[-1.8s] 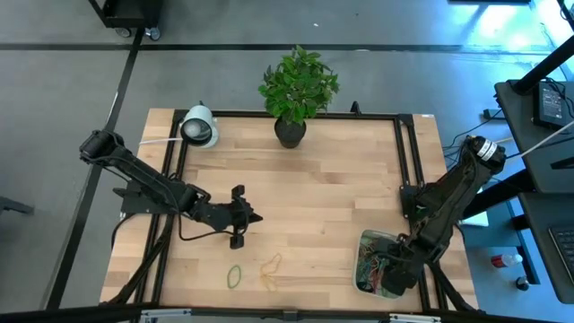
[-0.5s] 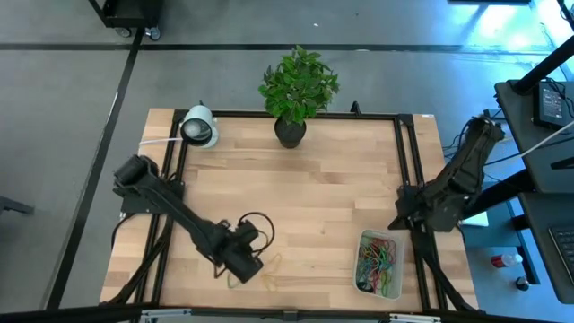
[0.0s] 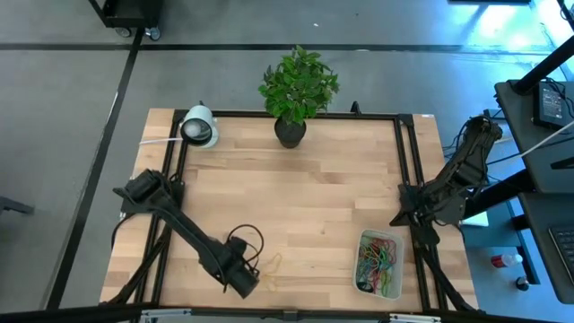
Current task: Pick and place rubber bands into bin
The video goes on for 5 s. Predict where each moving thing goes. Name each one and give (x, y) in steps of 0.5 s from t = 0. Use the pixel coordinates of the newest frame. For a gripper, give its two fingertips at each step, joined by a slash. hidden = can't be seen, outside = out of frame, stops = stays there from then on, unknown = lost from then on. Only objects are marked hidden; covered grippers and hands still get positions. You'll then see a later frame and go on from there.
green rubber band: hidden hidden hidden hidden (373, 244) (375, 248) (379, 255) (373, 257) (364, 260) (363, 262) hidden
robot's left gripper: (232, 270)/(234, 271) (230, 271)/(233, 273) (245, 267)/(245, 267) (306, 232)/(307, 232) (368, 216)/(368, 216) (386, 244)/(386, 244) (379, 249)/(380, 256) (365, 244)/(366, 249) (348, 234)/(349, 237) (312, 252)/(312, 252) (274, 260)/(274, 260)
robot's right gripper: (391, 226)/(391, 226) (391, 226)/(391, 226) (391, 226)/(391, 226) (391, 226)/(391, 225) (389, 223)/(389, 223) (389, 223)/(389, 223) (388, 224)/(388, 224) (388, 225)/(388, 225) (385, 229)/(385, 228) (368, 242)/(368, 242) (334, 251)/(334, 251)

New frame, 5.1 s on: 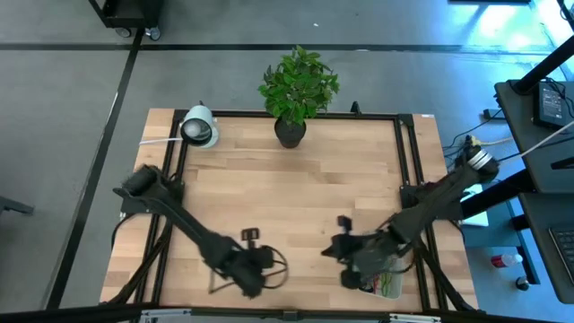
yellow rubber band: (270, 272) (270, 272) (270, 272) (270, 272) hidden (375, 259) stops
robot's left gripper: (267, 261)/(267, 261) (243, 259)/(243, 259) (236, 263)/(236, 263) (238, 262)/(238, 262) (250, 256)/(250, 256) (272, 238)/(272, 238) (282, 222)/(282, 222) (283, 218)/(283, 218) (284, 215)/(284, 215) (269, 197)/(269, 197) (241, 185)/(241, 185)
robot's right gripper: (324, 255)/(324, 254) (287, 260)/(287, 257) (280, 268)/(278, 260) (288, 263)/(288, 262) (338, 264)/(338, 264) (389, 257)/(389, 257) (386, 255)/(386, 255) (392, 254)/(393, 246) (394, 254)/(394, 245) (392, 254)/(393, 245) (370, 240)/(373, 232)

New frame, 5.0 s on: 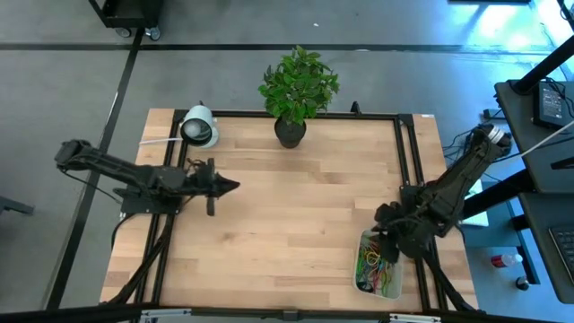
robot's left gripper: (241, 185)/(241, 185) (231, 180)/(231, 180) stops
robot's right gripper: (370, 240)/(373, 232) (361, 231)/(364, 224) (361, 231)/(364, 224) (361, 231)/(364, 224) (356, 210)/(356, 210) (352, 207)/(352, 207) (365, 199)/(365, 199) stops

